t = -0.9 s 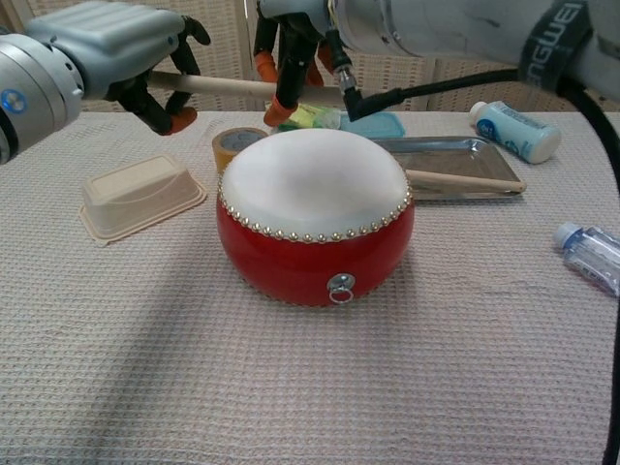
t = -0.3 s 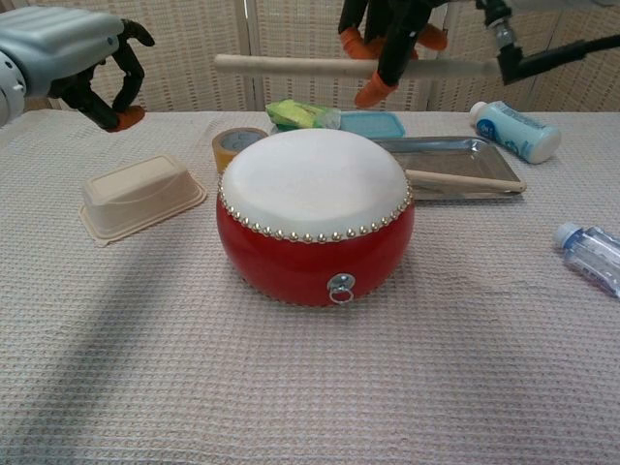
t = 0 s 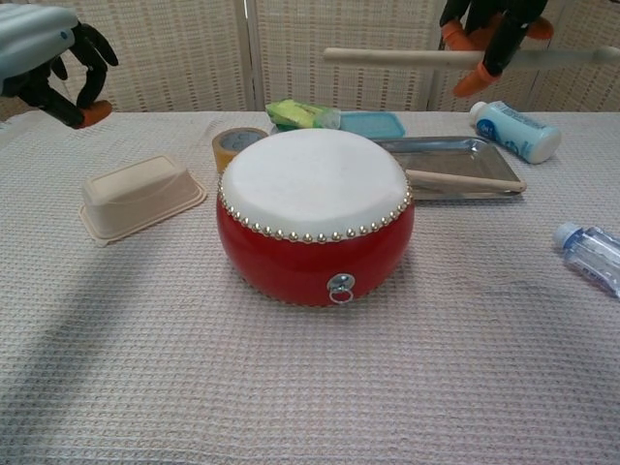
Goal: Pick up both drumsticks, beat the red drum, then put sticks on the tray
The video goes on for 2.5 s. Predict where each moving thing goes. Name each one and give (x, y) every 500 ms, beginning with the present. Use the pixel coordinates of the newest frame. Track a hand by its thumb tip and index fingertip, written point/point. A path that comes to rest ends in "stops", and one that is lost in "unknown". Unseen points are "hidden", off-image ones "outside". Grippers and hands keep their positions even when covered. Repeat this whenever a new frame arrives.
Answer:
wooden drumstick: (473, 59) (478, 102) (477, 139) (458, 162) (421, 169) (395, 153)
left robot hand: (108, 107)/(115, 64) (77, 117)/(83, 87) (53, 128)/(58, 109) (49, 140)/(56, 121) (45, 136)/(52, 115) (43, 134)/(51, 113)
right robot hand: (458, 92)/(459, 46) (470, 126)/(469, 91) (473, 157)/(471, 131) (456, 173)/(449, 152) (464, 170)/(450, 147) (472, 168)/(457, 142)

